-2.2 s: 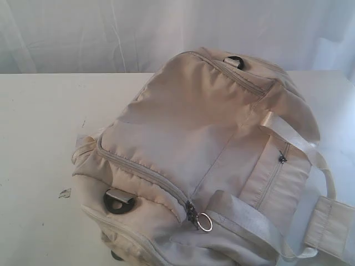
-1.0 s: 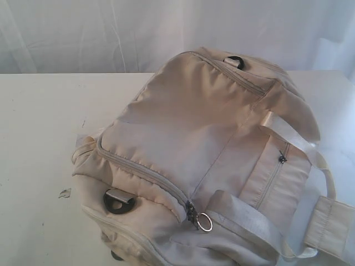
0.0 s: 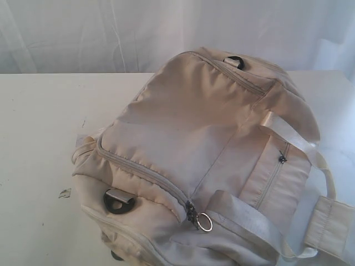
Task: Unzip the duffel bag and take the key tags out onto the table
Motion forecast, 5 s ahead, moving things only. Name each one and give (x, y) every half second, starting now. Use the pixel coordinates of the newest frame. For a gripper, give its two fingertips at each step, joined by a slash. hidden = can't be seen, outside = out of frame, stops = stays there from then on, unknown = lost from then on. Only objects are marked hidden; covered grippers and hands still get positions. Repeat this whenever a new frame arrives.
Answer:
beige duffel bag: (205, 165) (205, 165) (205, 165) (205, 165) (205, 165) (205, 165) (205, 165) (205, 165) (205, 165) (202, 167) (188, 167)
robot's left gripper: outside outside (1, 206)/(2, 208) (30, 180)/(31, 182) (95, 208)/(95, 211) (140, 202)/(135, 265) (133, 228)/(133, 249) (77, 211)/(77, 219) (152, 212)/outside (149, 246)/(148, 257) (73, 242)/(69, 252)
robot's right gripper: outside outside outside outside (340, 158)/(340, 158) (335, 169)/(335, 169) (334, 172)/(334, 172) (333, 177)/(333, 177) (334, 176)/(334, 176) (333, 178)/(333, 178) (318, 169)/(318, 169)

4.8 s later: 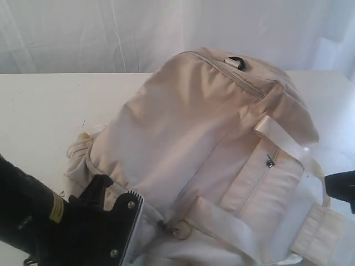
beige duffel bag: (197, 168) (177, 166) (167, 166) (166, 167) (166, 171) (169, 175) (176, 183) stops
robot's left gripper: (115, 254)/(113, 265) (32, 199)/(29, 208) (27, 182)/(27, 190) (15, 178)/(29, 215) (11, 208)/(37, 245) (3, 189)/(45, 209) (1, 198)/(42, 217) (7, 190)/(40, 204) outside outside outside
robot's right gripper: (326, 187)/(326, 187) (305, 120)/(306, 120) (259, 88)/(284, 91) (235, 122)/(250, 120) (272, 123)/(276, 122) (287, 140)/(291, 139) (306, 180)/(310, 180) (296, 177)/(301, 177) (194, 112)/(212, 106) (81, 189)/(100, 171) (71, 215)/(95, 189)

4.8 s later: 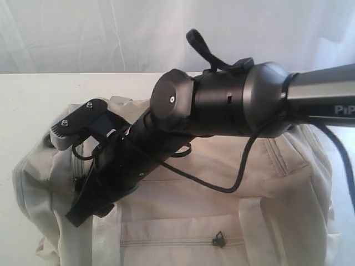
robot's left gripper: outside outside outside outside outside/(27, 198) outside outside stops
robot's right gripper: (75, 212)/(100, 187) (70, 221)/(95, 192) (81, 212)/(86, 207) (71, 189)/(72, 188) (68, 185)/(69, 184) (67, 194)/(87, 169) (59, 202)/(85, 185) (55, 221)/(81, 206) (63, 218)/(72, 213) (73, 209)/(74, 209) (57, 224)/(89, 204)

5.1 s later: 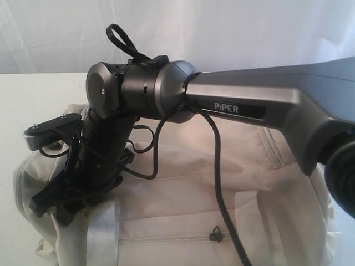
robot's left gripper: outside outside outside outside/(0, 229) outside/(26, 195) (8, 154)/(51, 176) (52, 179)/(58, 182) (43, 172)/(50, 175) stops
robot's right gripper: (58, 223)/(87, 204) (64, 220)/(83, 208) (82, 211)/(82, 211) (83, 176)/(83, 176) (80, 144)/(81, 144) (85, 144)/(86, 144) (79, 128)/(80, 127) (94, 102)/(94, 102) (122, 89)/(123, 89) (138, 89)/(138, 89) (148, 92)/(148, 92)

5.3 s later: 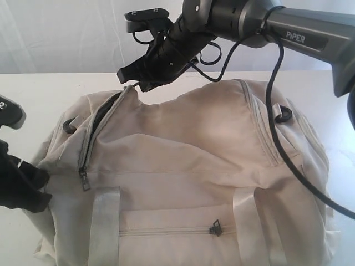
robot's left gripper: (19, 162)/(52, 174) (28, 125)/(61, 137) (86, 94)/(110, 96) (95, 105)/(116, 107) (98, 105)/(101, 105) (85, 97)/(88, 97) (86, 97)/(89, 97) (87, 97)/(90, 97) (88, 66)/(112, 69) (120, 74)/(139, 75) (130, 80)/(132, 80)
robot's right gripper: (142, 90)/(142, 90) (136, 92)/(137, 92) (130, 88)/(130, 88) (127, 86)/(127, 86) (132, 83)/(132, 83) (151, 80)/(151, 80) (185, 79)/(186, 79) (181, 69)/(181, 69) (159, 66)/(160, 66) (160, 67)/(160, 67) (168, 69)/(168, 69)

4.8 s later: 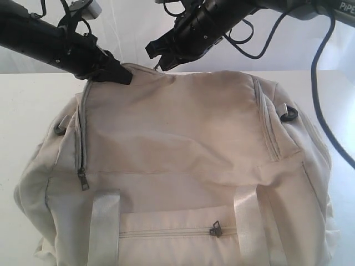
robot's left gripper: (129, 80)/(133, 80) (122, 79)/(124, 79) (121, 81)/(123, 81) (118, 85)/(120, 85) (118, 86)/(120, 86) (117, 87)/(120, 87) (185, 50)/(206, 65) (230, 65)/(248, 76) (230, 70)/(233, 71) (219, 70)/(221, 71) (218, 71)/(221, 73)
robot's right gripper: (162, 68)/(162, 68) (176, 70)/(176, 70) (202, 65)/(202, 65) (243, 59)/(243, 59) (275, 63)/(275, 63) (282, 71)/(282, 71) (276, 66)/(277, 66) (276, 71)/(277, 71) (270, 77)/(270, 77) (267, 91)/(267, 91) (264, 97)/(264, 97)

